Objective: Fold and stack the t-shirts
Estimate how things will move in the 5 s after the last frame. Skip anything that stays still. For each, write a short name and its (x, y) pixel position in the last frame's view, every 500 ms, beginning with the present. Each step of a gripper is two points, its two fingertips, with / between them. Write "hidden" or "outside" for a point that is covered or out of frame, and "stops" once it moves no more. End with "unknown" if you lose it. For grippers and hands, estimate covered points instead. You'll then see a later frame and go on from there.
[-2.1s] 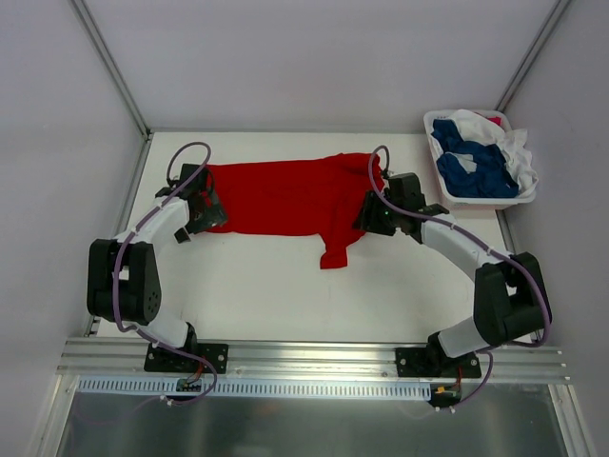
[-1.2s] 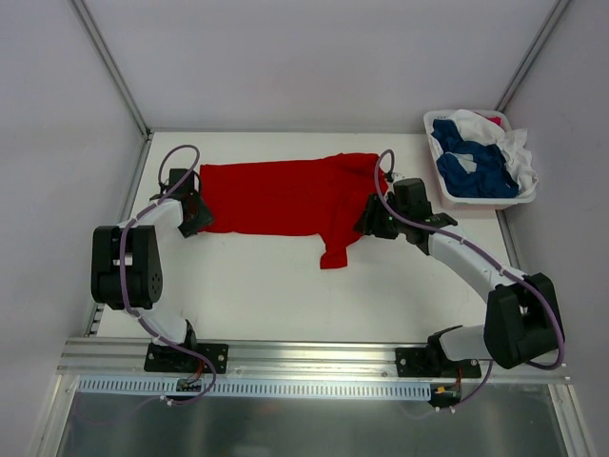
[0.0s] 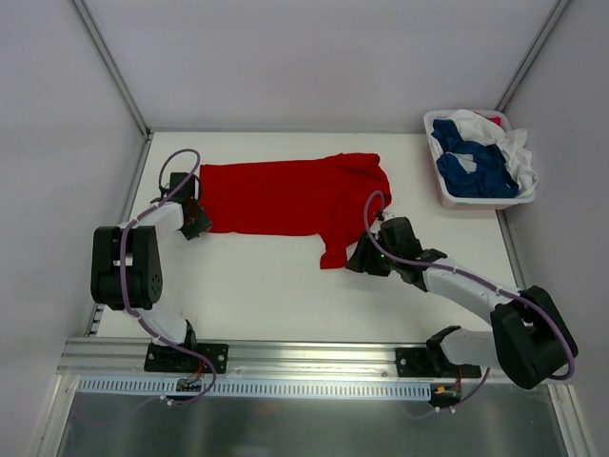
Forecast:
robot's right gripper: (346, 265)/(360, 267) (323, 248)/(336, 249) (316, 251)/(328, 251) (317, 248)/(329, 248) (320, 252)/(332, 252) (319, 255)/(331, 255) (322, 258)/(324, 258) (323, 257)/(323, 257) (322, 257)/(322, 257) (321, 252)/(321, 252) (321, 249)/(321, 249)

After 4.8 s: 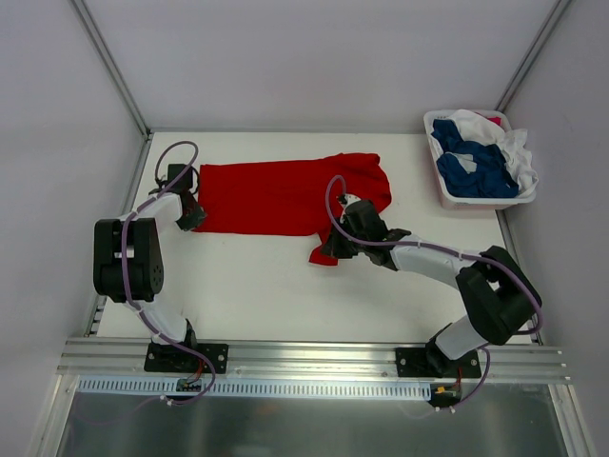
red t-shirt: (299, 199) (299, 199) (296, 202) (295, 205) (296, 206) (298, 205) (298, 209) stops
robot's left gripper: (195, 225)/(196, 225) (195, 227)/(195, 227) (189, 220)/(189, 220) (185, 217)/(185, 216) (183, 222)/(183, 221) (179, 220)/(180, 219) (183, 226)/(183, 225) (188, 232)/(189, 232) (192, 230)/(192, 230) (190, 222)/(191, 222) (193, 225)/(194, 225)
robot's right gripper: (321, 251)/(321, 251) (325, 247)/(325, 247) (343, 236)/(343, 236) (375, 233)/(375, 233) (391, 236)/(391, 236) (407, 230)/(407, 230) (406, 232)/(406, 232) (397, 236)/(397, 236) (394, 232)/(394, 232) (404, 224)/(404, 224) (393, 219)/(393, 219)

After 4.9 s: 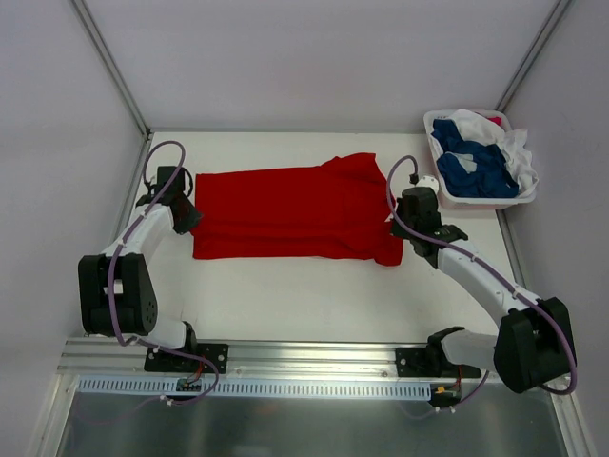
robot's left gripper: (193, 225)/(193, 225) (193, 218)/(193, 217) (194, 216)/(195, 216) (181, 218)/(204, 204) (193, 218)/(218, 204) (201, 230)/(225, 217) (201, 232)/(225, 218) (200, 234)/(225, 221) (198, 237)/(224, 224) (198, 236)/(223, 222) (197, 241)/(221, 229)
robot's right gripper: (396, 222)/(396, 222) (388, 211)/(388, 211) (385, 207)/(385, 207) (374, 203)/(391, 206) (371, 198)/(389, 201) (357, 230)/(371, 231) (352, 234)/(364, 235) (347, 221)/(355, 222) (340, 211)/(347, 211) (349, 188)/(358, 189) (359, 193)/(368, 194)

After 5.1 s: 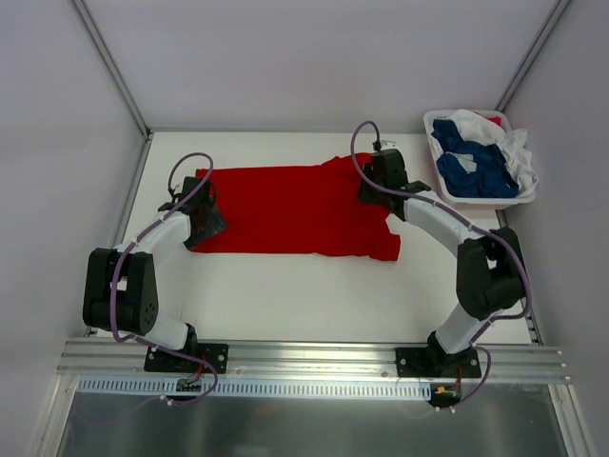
robot's left gripper: (198, 241)/(219, 231) (189, 237)/(205, 230) (190, 236)/(202, 232) (190, 238)/(196, 235) (182, 240)/(193, 235) (187, 244)/(199, 240) (188, 242)/(202, 237) (187, 242)/(201, 238) (184, 249)/(199, 245) (179, 251)/(199, 246) (179, 194)/(201, 186)
robot's right gripper: (359, 194)/(368, 195) (364, 201)/(373, 202) (368, 200)/(377, 201) (369, 199)/(378, 200) (366, 225)/(375, 225) (362, 242)/(371, 243) (368, 243)/(378, 245) (379, 251)/(390, 254) (385, 257)/(396, 261) (383, 248)/(394, 251) (373, 206)/(385, 208)

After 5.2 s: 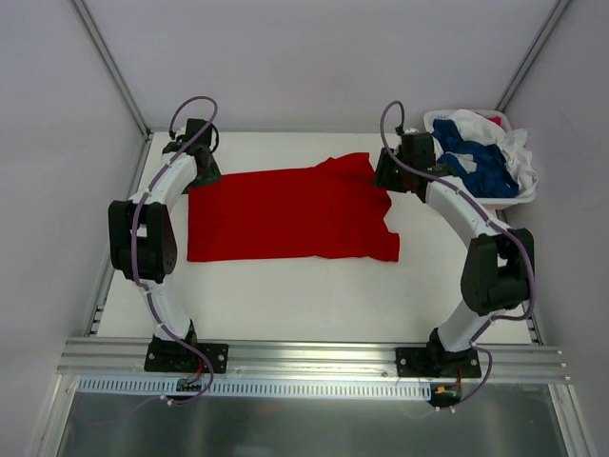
robot's left gripper: (187, 190)/(208, 183) (177, 186)/(196, 177) (184, 180)/(199, 171) (187, 181)/(201, 173) (192, 179)/(196, 177) (193, 179)/(196, 177) (193, 179)/(196, 177) (193, 179)/(196, 177) (193, 179)/(196, 177) (195, 178)/(195, 178) (192, 170)/(193, 170)
robot's right gripper: (372, 182)/(384, 184) (380, 160)/(391, 163) (382, 159)/(393, 163) (385, 159)/(395, 162) (389, 158)/(399, 162) (376, 160)/(387, 166) (372, 147)/(384, 155) (364, 149)/(370, 156) (364, 152)/(365, 152) (366, 157)/(366, 157) (369, 148)/(369, 148)

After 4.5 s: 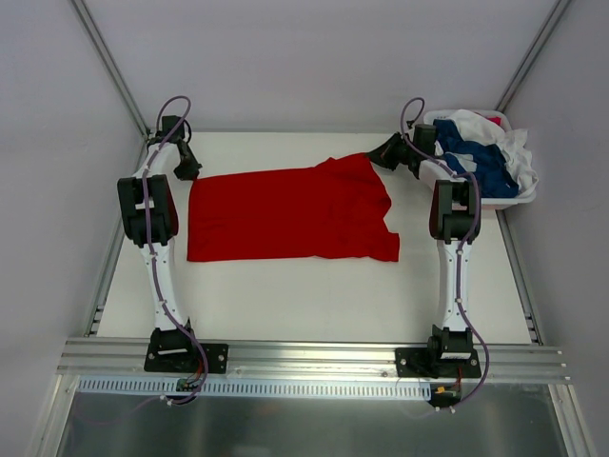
red t-shirt: (293, 212) (292, 211) (291, 209) (291, 213) (292, 221) (292, 226) stops
robot's left gripper: (195, 178)/(195, 178) (193, 172)/(193, 171) (192, 161)/(192, 161) (187, 177)/(188, 177) (187, 196)/(187, 196) (186, 205)/(187, 204) (187, 215)/(187, 215) (187, 223)/(187, 223) (187, 228)/(188, 228) (174, 234)/(197, 223) (171, 208)/(196, 196)
robot's right gripper: (366, 156)/(366, 156) (368, 149)/(368, 149) (373, 148)/(373, 148) (380, 161)/(380, 161) (381, 182)/(381, 182) (380, 197)/(380, 197) (379, 212)/(379, 212) (381, 229)/(381, 229) (384, 234)/(384, 234) (383, 238)/(388, 242) (391, 209)/(398, 213)

